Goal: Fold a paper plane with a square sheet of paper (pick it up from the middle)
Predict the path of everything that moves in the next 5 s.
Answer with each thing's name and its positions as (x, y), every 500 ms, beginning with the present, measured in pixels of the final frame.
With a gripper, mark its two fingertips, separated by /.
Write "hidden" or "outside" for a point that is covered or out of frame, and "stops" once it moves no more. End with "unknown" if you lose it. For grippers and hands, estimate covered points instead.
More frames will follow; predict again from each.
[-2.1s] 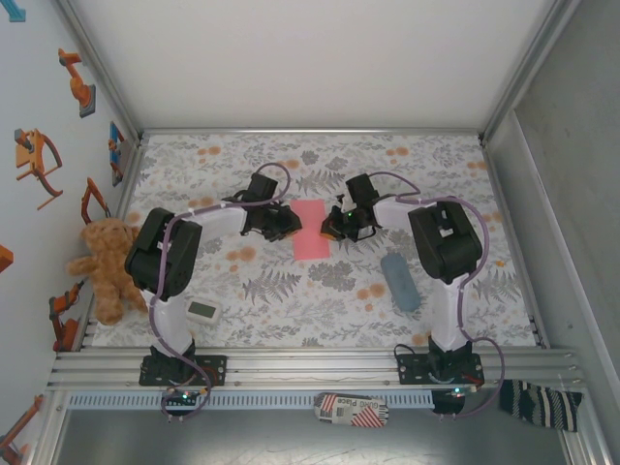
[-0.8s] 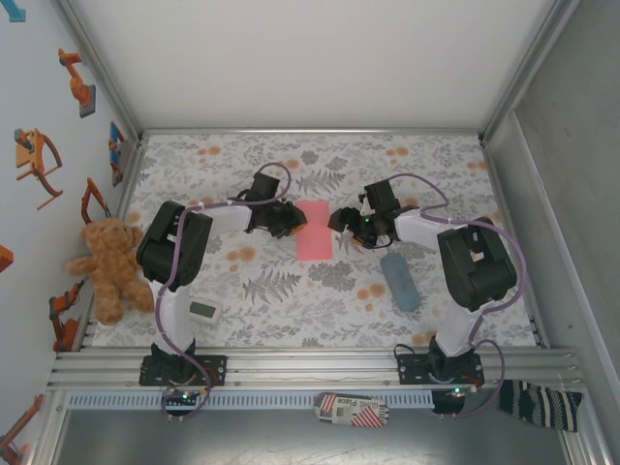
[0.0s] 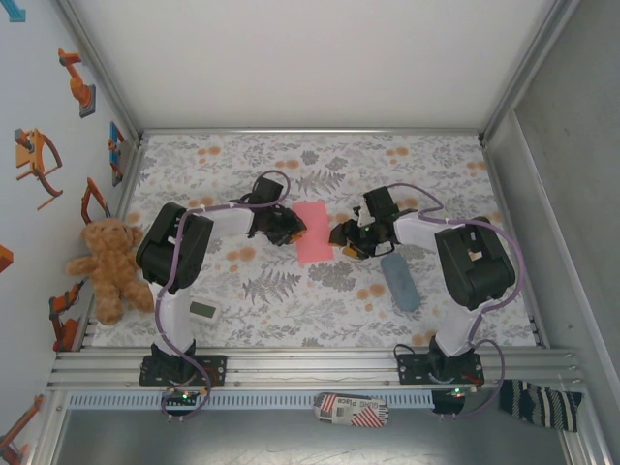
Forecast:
robot's right gripper: (329, 243)/(342, 251) (329, 250)/(339, 256) (328, 253)/(336, 258) (327, 253)/(334, 257) (327, 251)/(333, 255) (326, 249)/(329, 251) (328, 250)/(328, 250) (329, 253)/(329, 253) (329, 251)/(329, 251) (317, 240)/(317, 240) (308, 240)/(308, 240)

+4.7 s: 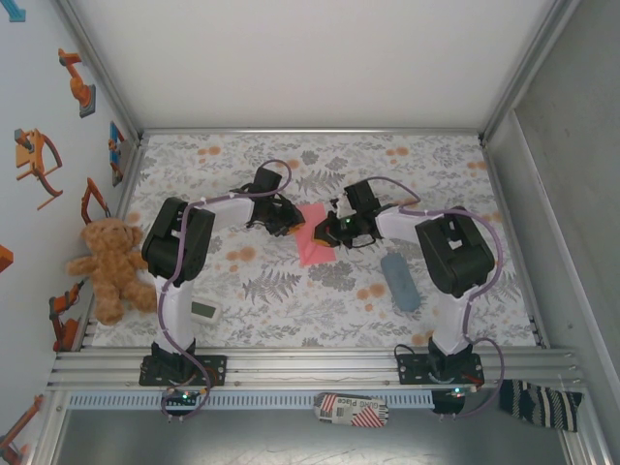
robot's left gripper: (300, 228)/(304, 225) (300, 228)/(304, 225) (300, 228)/(304, 225) (300, 228)/(305, 224) (300, 228)/(305, 225) (300, 228)/(305, 225) (300, 228)/(305, 225) (300, 228)/(305, 224) (297, 225)/(302, 222) (279, 211)/(284, 207) (300, 223)/(303, 221)

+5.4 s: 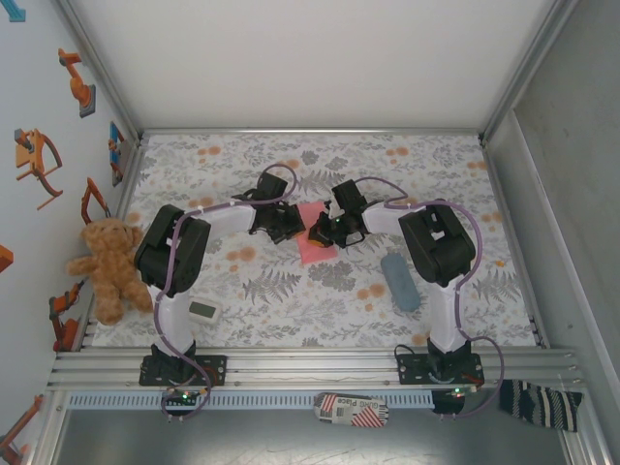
robot's left gripper: (303, 232)/(304, 231) (303, 234)/(303, 234) (299, 237)/(300, 236) (299, 237)/(299, 236) (299, 237)/(299, 236) (301, 220)/(304, 219) (312, 237)/(314, 236) (311, 252)/(314, 251) (309, 252)/(312, 251) (310, 247)/(313, 246) (310, 246)/(313, 245)

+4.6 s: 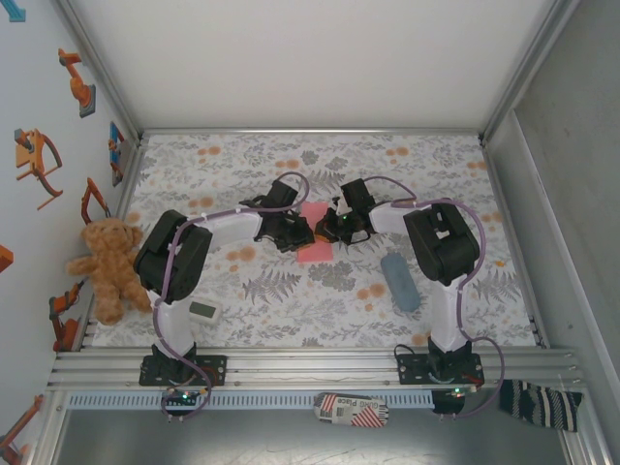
robot's left gripper: (311, 245)/(314, 244) (310, 247)/(313, 246) (306, 251)/(309, 250) (304, 251)/(307, 250) (296, 256)/(298, 255) (313, 245)/(315, 245) (309, 251)/(312, 251) (306, 254)/(308, 253) (290, 268)/(292, 267) (307, 246)/(309, 246) (302, 253)/(304, 252)

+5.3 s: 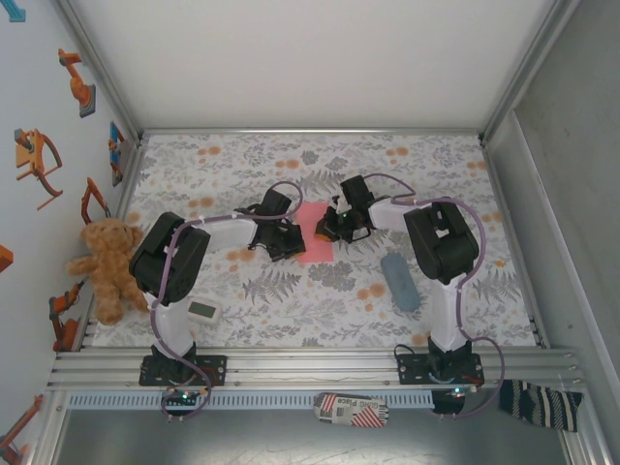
robot's left gripper: (303, 253)/(304, 252) (303, 253)/(304, 252) (303, 253)/(304, 252) (303, 252)/(304, 252) (303, 253)/(304, 253) (303, 254)/(303, 253) (303, 245)/(308, 243) (306, 233)/(313, 230) (300, 233)/(306, 231) stops
robot's right gripper: (316, 234)/(316, 234) (318, 235)/(318, 235) (311, 245)/(311, 245) (310, 244)/(310, 244) (310, 244)/(310, 244) (322, 229)/(322, 229) (342, 211)/(343, 212) (328, 220)/(340, 225) (323, 225)/(336, 232) (320, 225)/(327, 231) (320, 229)/(325, 233)

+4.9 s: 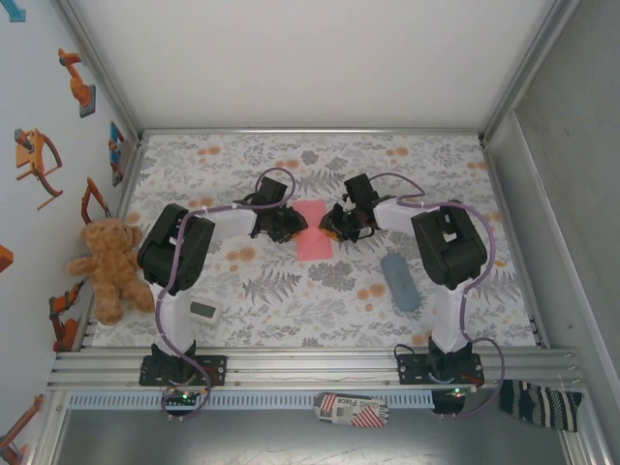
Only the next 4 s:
pink paper sheet: (312, 231) (312, 231) (312, 231) (310, 217) (304, 182) (301, 161) (301, 164) (302, 164) (293, 175)
robot's left gripper: (301, 233)/(306, 229) (301, 233)/(306, 229) (301, 232)/(306, 229) (277, 219)/(289, 209) (268, 194)/(285, 177) (288, 184)/(299, 170) (292, 176)/(297, 169) (294, 173)/(297, 170) (290, 179)/(292, 177)
robot's right gripper: (320, 229)/(326, 233) (318, 229)/(321, 231) (317, 231)/(319, 233) (316, 223)/(316, 223) (312, 169)/(312, 169) (307, 160)/(307, 160) (308, 160)/(308, 160) (312, 162)/(312, 162) (335, 159)/(343, 169)

